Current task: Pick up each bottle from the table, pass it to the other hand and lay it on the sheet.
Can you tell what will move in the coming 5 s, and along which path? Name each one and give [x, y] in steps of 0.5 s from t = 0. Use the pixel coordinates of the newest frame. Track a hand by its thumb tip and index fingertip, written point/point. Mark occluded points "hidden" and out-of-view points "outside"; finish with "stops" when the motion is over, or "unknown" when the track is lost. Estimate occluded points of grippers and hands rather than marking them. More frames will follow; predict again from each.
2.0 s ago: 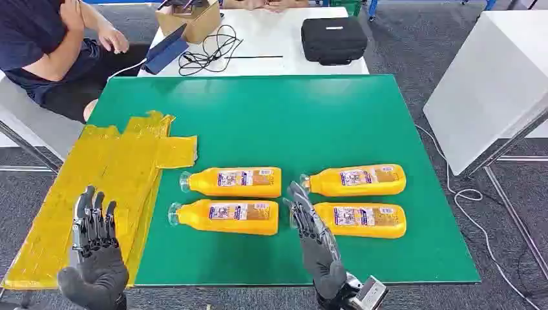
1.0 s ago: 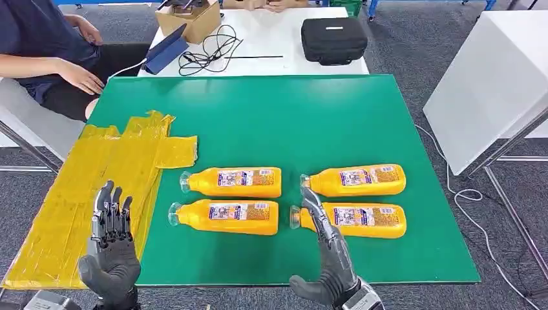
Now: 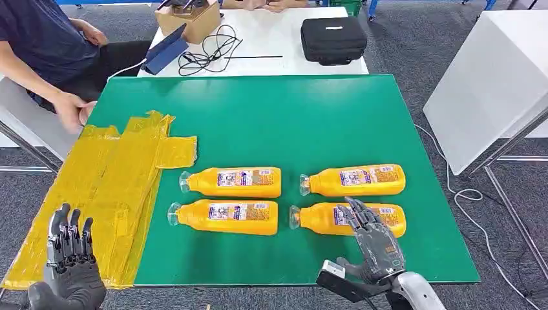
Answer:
orange detergent bottle: [351, 219] [351, 219] [351, 219] [351, 219] [351, 219] [351, 219] [352, 219] [358, 216] [350, 208] [339, 198] [313, 183]
left robot hand: [34, 288]/[65, 205] [29, 286]/[60, 204] [29, 284]/[60, 203] [36, 276]/[65, 199] [42, 271]/[69, 196] [45, 266]/[72, 192] [48, 260]/[76, 189] [65, 253]/[92, 185] [89, 244]/[102, 187] [114, 234]/[110, 191] [137, 225]/[116, 193]
right robot hand: [338, 260]/[338, 207] [348, 250]/[350, 198] [362, 253]/[365, 201] [379, 259]/[383, 208] [374, 252]/[379, 202] [362, 243]/[366, 196] [358, 239]/[362, 196] [371, 239]/[378, 201] [370, 235]/[373, 193] [364, 229]/[361, 182] [345, 218]/[335, 167]
human hand on the left: [87, 105]/[84, 125] [95, 101]/[90, 116] [95, 102]/[90, 116] [95, 102]/[90, 116] [95, 102]/[90, 116] [95, 102]/[90, 116] [95, 102]/[90, 116] [98, 104]/[93, 119] [98, 103]/[93, 118] [97, 102]/[92, 117] [92, 100]/[87, 116]

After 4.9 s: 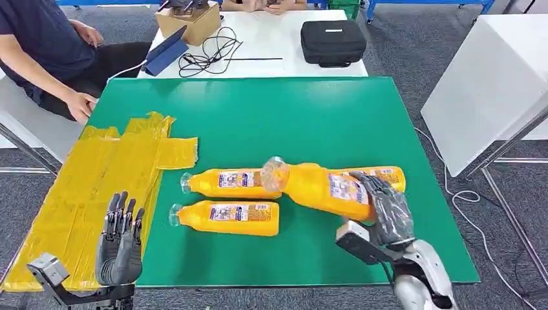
orange detergent bottle: [330, 191] [247, 152] [221, 163] [195, 175] [179, 194] [165, 215] [156, 229] [154, 230] [158, 228] [139, 225] [90, 226]
left robot hand: [134, 226]/[116, 194] [146, 223]/[113, 188] [151, 224]/[120, 189] [156, 226]/[126, 190] [160, 226]/[133, 190] [163, 227]/[140, 189] [163, 228]/[147, 192] [161, 229]/[149, 201] [164, 227]/[154, 200] [145, 226]/[131, 196] [116, 225]/[83, 197]
right robot hand: [360, 225]/[351, 173] [287, 187]/[273, 141] [263, 196]/[249, 153] [239, 205]/[225, 164] [223, 221]/[209, 180] [208, 239]/[196, 197] [198, 250]/[187, 209] [196, 251]/[185, 208] [202, 253]/[189, 205] [252, 251]/[252, 192] [342, 249]/[325, 184]
human hand on the left: [96, 101]/[91, 116] [76, 94]/[73, 117] [86, 96]/[81, 116] [95, 97]/[90, 114] stops

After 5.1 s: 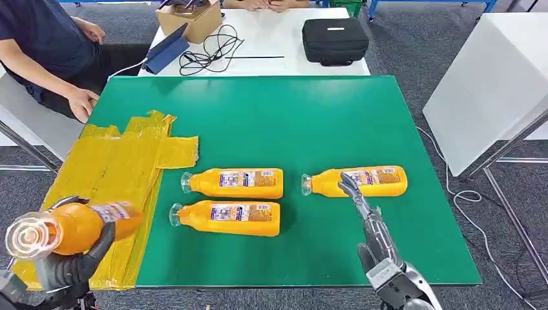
orange detergent bottle: [79, 227] [70, 228] [70, 221] [74, 235] [131, 240] [144, 231] [158, 222] [157, 224] stops
left robot hand: [110, 224]/[73, 198] [88, 249]/[58, 199] [105, 244]/[106, 197] [108, 245]/[102, 207] [157, 258]/[159, 223] [163, 254]/[161, 213] [170, 250]/[163, 204] [127, 251]/[103, 207] [85, 252]/[43, 210] [52, 256]/[10, 211] [31, 265]/[17, 210]
right robot hand: [361, 248]/[340, 183] [366, 253]/[346, 192] [359, 271]/[338, 212] [356, 280]/[333, 219] [358, 277]/[334, 216] [357, 269]/[333, 210] [357, 261]/[332, 204] [358, 256]/[335, 202] [358, 251]/[338, 200] [351, 253]/[336, 201] [330, 265]/[325, 207]
human hand on the left: [98, 98]/[92, 114] [99, 98]/[93, 114] [98, 98]/[92, 114] [98, 98]/[92, 114] [98, 98]/[92, 114] [101, 99]/[95, 114] [104, 100]/[98, 115] [103, 99]/[98, 114] [102, 98]/[97, 113] [102, 102]/[98, 117] [104, 112]/[100, 126]
human hand on the right: [95, 42]/[102, 45] [96, 42]/[103, 45] [96, 43]/[103, 46] [95, 42]/[102, 45] [95, 42]/[102, 46] [99, 44]/[106, 48] [103, 46]/[110, 50] [102, 45]/[109, 48] [101, 43]/[108, 46] [102, 44]/[109, 47] [107, 50]/[115, 53]

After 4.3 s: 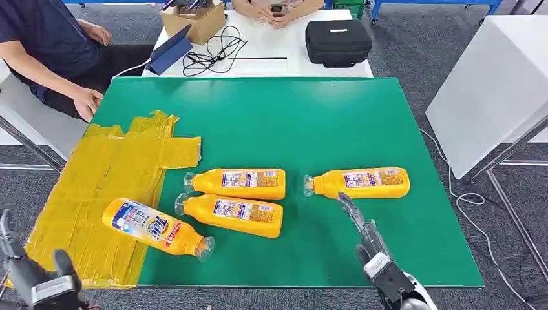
orange detergent bottle: [156, 229] [156, 229] [156, 229] [150, 225] [121, 209] [132, 114] [150, 61] [157, 57] stops
left robot hand: [60, 253]/[7, 212] [39, 262]/[14, 211] [18, 271]/[21, 210] [4, 275]/[30, 206] [13, 257]/[45, 191] [48, 227]/[79, 168] [88, 192]/[117, 142] [107, 176]/[136, 132] [110, 185]/[138, 140] stops
right robot hand: [359, 248]/[340, 199] [338, 260]/[329, 204] [318, 272]/[318, 210] [297, 276]/[302, 211] [272, 250]/[269, 191] [252, 239]/[248, 184] [247, 221]/[246, 170] [245, 219]/[245, 173] [238, 235]/[232, 173] [237, 243]/[232, 184] [239, 240]/[238, 188]
human hand on the left: [102, 98]/[97, 113] [103, 108]/[99, 123] [105, 118]/[101, 132] [106, 135]/[100, 150] [107, 174]/[85, 202] [127, 120]/[127, 139] [142, 73]/[148, 93] [121, 79]/[119, 96] [105, 88]/[99, 102] stops
human hand on the right: [100, 42]/[107, 45] [105, 47]/[113, 51] [109, 53]/[118, 56] [113, 57]/[123, 60] [114, 57]/[124, 61] [111, 53]/[120, 57] [110, 51]/[118, 55] [113, 51]/[123, 54] [116, 49]/[128, 51] [96, 47]/[103, 51] [96, 48]/[103, 51]

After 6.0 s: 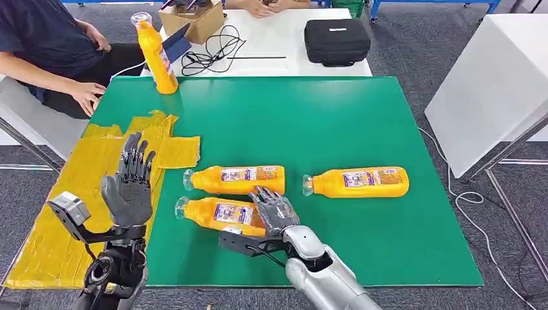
orange detergent bottle: [232, 217] [232, 216] [232, 216] [233, 216] [235, 219] [241, 232] [250, 240] [246, 221] [222, 190] [198, 158] [177, 146]
left robot hand: [106, 180]/[138, 134] [104, 181]/[136, 135] [102, 182]/[134, 136] [99, 183]/[129, 138] [92, 189]/[121, 145] [74, 202]/[102, 155] [63, 206]/[90, 158] [75, 197]/[98, 154] [101, 190]/[109, 149] [127, 183]/[119, 144] [142, 176]/[124, 141]
right robot hand: [242, 235]/[250, 194] [242, 237]/[243, 197] [242, 239]/[238, 199] [243, 239]/[240, 199] [247, 243]/[244, 201] [260, 257]/[252, 215] [276, 268]/[265, 224] [274, 254]/[265, 208] [253, 225]/[244, 179] [231, 195]/[224, 149] [211, 184]/[205, 138]

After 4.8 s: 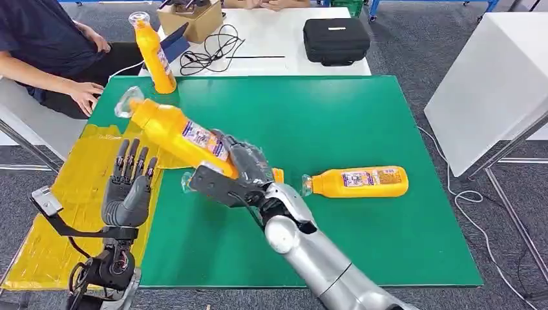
orange detergent bottle: [184, 140] [167, 156] [141, 174] [118, 194] [103, 206] [104, 202] [109, 197] [120, 191] [114, 181] [92, 163] [80, 152]
left robot hand: [143, 178]/[126, 140] [142, 174]/[122, 143] [137, 173]/[120, 140] [114, 184]/[100, 150] [97, 196]/[82, 162] [99, 190]/[87, 158] [105, 183]/[98, 156] [113, 179]/[107, 149] [108, 173]/[100, 139] [111, 171]/[101, 127] [113, 170]/[102, 120]
right robot hand: [218, 177]/[211, 131] [199, 194]/[195, 148] [176, 214]/[174, 162] [162, 233]/[154, 178] [155, 240]/[140, 186] [155, 235]/[141, 182] [159, 232]/[148, 178] [175, 225]/[171, 167] [222, 191]/[227, 144] [283, 168]/[284, 123] [319, 154]/[319, 110]

